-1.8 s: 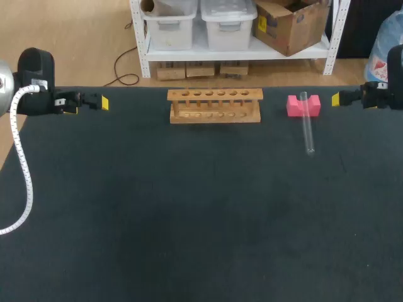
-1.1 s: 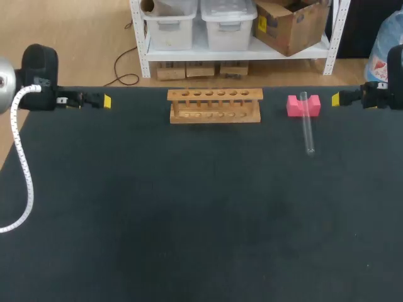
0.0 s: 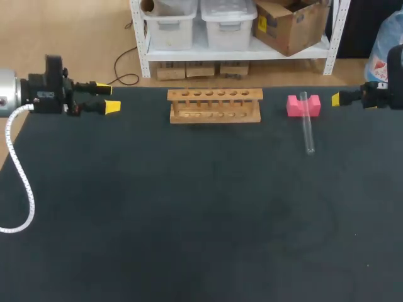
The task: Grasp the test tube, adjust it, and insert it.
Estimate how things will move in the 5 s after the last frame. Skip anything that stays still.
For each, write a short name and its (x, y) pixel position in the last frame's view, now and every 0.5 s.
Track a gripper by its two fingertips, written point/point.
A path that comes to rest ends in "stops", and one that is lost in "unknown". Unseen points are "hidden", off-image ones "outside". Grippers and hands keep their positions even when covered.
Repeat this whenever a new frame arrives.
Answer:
robot's left gripper: (110, 90)/(118, 105) (120, 86)/(128, 101) stops
robot's right gripper: (334, 102)/(363, 104) (334, 102)/(363, 104) (334, 102)/(363, 104) (334, 102)/(363, 104) (334, 101)/(364, 100) (324, 103)/(357, 100) (308, 107)/(343, 104) (299, 116)/(335, 114) (292, 121)/(327, 118) (292, 126)/(325, 123) (293, 125)/(324, 122)

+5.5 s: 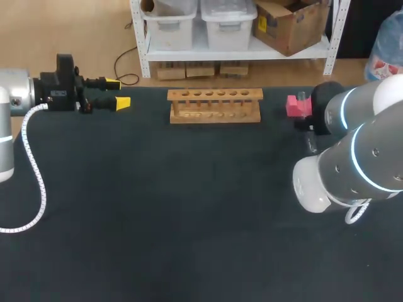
clear glass test tube: (307, 124) (310, 124) (308, 115) (294, 106) (279, 111) (271, 102) (249, 98) (236, 102) (228, 102) stops
robot's right gripper: (303, 126)/(312, 125) (306, 126)/(313, 125) (305, 117)/(313, 117) (290, 108)/(298, 109) (273, 114)/(281, 115) (266, 105)/(275, 106) (247, 103)/(256, 104) (231, 107)/(239, 108) (225, 104)/(232, 105) stops

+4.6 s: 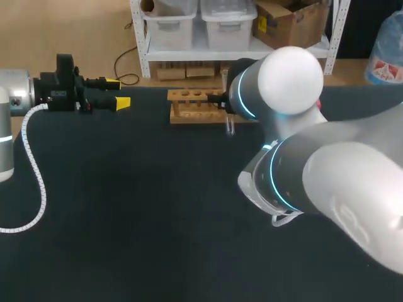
clear glass test tube: (228, 103) (228, 104) (227, 105) (227, 106) (226, 107) (228, 103) (237, 90) (247, 79) stops
robot's right gripper: (225, 106)/(232, 106) (224, 107)/(232, 108) (224, 109)/(232, 109) (223, 110)/(231, 111) (222, 112)/(230, 113) (223, 108)/(230, 109) (234, 97)/(242, 98) (241, 86)/(249, 87) (245, 85)/(253, 86) stops

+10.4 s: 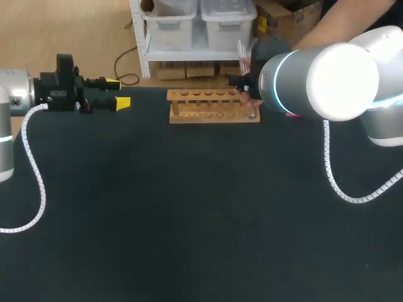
clear glass test tube: (247, 81) (245, 85) (243, 90) (241, 95) (236, 103) (234, 103) (235, 105) (236, 107) (237, 103) (239, 95) (242, 90)
robot's right gripper: (243, 82)/(251, 83) (243, 82)/(251, 83) (243, 84)/(252, 84) (237, 99)/(245, 99) (232, 106)/(240, 106) (231, 106)/(238, 107) (231, 109)/(238, 109) (232, 112)/(239, 112) (233, 107)/(240, 108) (234, 101)/(242, 102) (240, 94)/(248, 95)

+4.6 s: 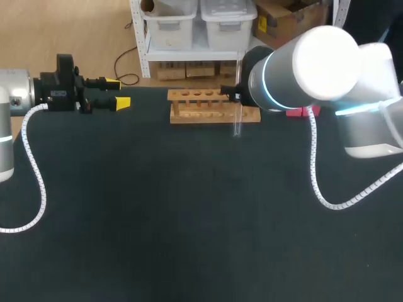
clear glass test tube: (239, 94) (243, 89) (245, 83) (247, 78) (243, 63) (244, 57) (244, 52) (242, 53) (241, 56) (240, 60) (239, 64)
robot's right gripper: (235, 99)/(243, 99) (239, 94)/(247, 95) (241, 93)/(249, 94) (242, 83)/(250, 83) (238, 70)/(247, 70) (241, 60)/(249, 61) (241, 56)/(249, 57) (238, 57)/(246, 58) (235, 59)/(243, 60) (235, 64)/(243, 65) (234, 69)/(241, 70)

